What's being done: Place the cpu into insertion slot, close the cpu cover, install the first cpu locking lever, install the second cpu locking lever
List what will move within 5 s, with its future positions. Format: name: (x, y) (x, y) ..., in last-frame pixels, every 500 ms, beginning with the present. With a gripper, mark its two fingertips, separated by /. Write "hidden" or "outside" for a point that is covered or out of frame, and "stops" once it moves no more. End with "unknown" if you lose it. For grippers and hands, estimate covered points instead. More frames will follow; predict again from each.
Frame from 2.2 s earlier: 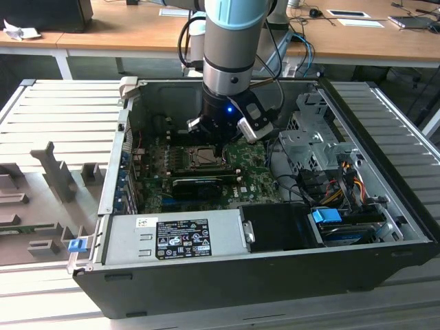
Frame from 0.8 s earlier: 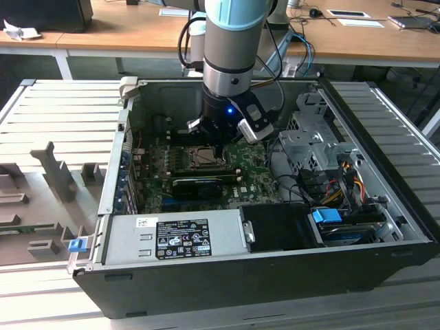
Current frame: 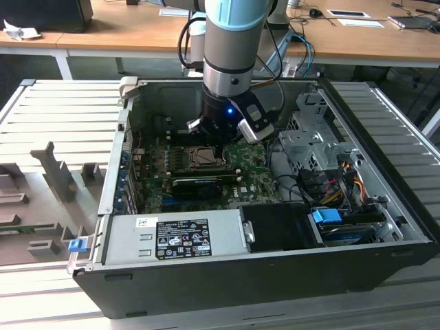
gripper: (221, 161)/(221, 161) (221, 163)/(221, 163) (217, 163)/(217, 163) (204, 166)/(204, 166) (199, 170)/(199, 170) (197, 172)/(197, 172) (195, 172)/(195, 172) (194, 174)/(194, 174) stops

